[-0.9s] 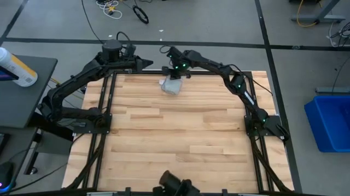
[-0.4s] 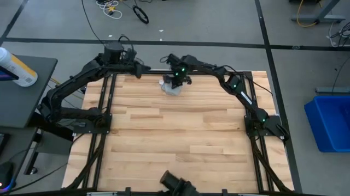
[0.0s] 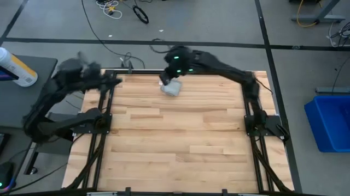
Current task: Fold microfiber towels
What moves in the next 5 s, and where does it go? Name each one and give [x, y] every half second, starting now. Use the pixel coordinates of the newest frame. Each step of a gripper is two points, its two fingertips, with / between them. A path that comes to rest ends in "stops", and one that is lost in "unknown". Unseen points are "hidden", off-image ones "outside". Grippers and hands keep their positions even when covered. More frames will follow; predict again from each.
robot's left gripper: [125, 78]/[125, 78] [113, 107]/[113, 107] [126, 106]/[126, 106] [125, 95]/[125, 96] [126, 94]/[126, 94] [125, 94]/[125, 94] [124, 89]/[124, 89] [141, 100]/[141, 100] [142, 117]/[142, 117] [138, 106]/[138, 107] [138, 104]/[138, 105]
robot's right gripper: [161, 75]/[161, 75] [195, 91]/[195, 91] [213, 111]/[213, 111] [228, 129]/[226, 125] [219, 124]/[218, 118] [217, 106]/[220, 99] [216, 106]/[219, 101] [216, 105]/[218, 101] [216, 106]/[217, 104] [215, 107]/[215, 106] [214, 102]/[217, 98]

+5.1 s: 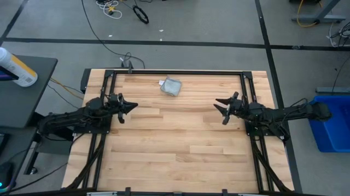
robot's right gripper: [213, 104]/[216, 99] [218, 109]/[220, 101] [220, 112]/[222, 104] [220, 119]/[220, 110] [218, 124]/[217, 116] [220, 118]/[219, 111] [253, 98]/[250, 94] [265, 91]/[264, 90] [266, 92]/[264, 90] [268, 94]/[262, 88] [269, 95]/[261, 87]

